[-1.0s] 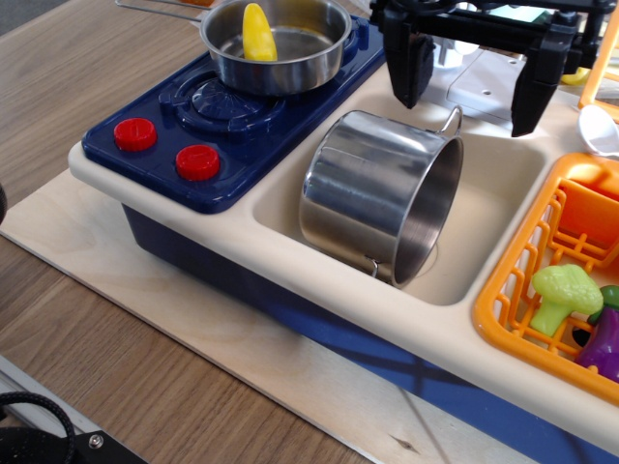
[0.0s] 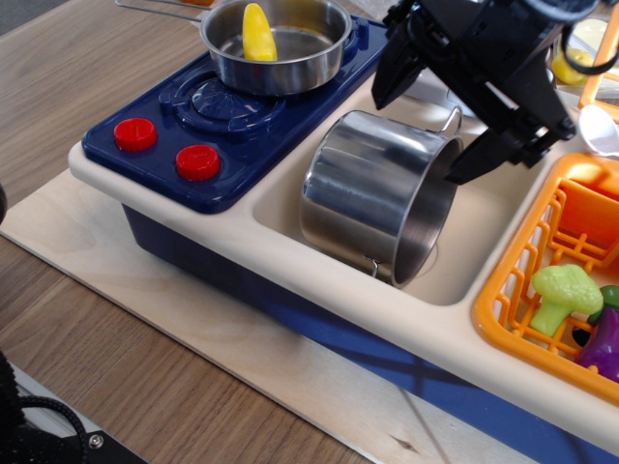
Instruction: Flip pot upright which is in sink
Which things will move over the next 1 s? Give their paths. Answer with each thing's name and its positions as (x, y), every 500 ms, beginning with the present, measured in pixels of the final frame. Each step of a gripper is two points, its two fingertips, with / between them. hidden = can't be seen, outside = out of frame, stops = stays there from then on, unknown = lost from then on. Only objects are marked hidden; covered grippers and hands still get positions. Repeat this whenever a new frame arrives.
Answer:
stainless steel pot: (381, 196) (376, 196) (366, 189)
black robot gripper: (378, 107)/(448, 179) (353, 115)/(416, 186) (330, 113)/(376, 167)

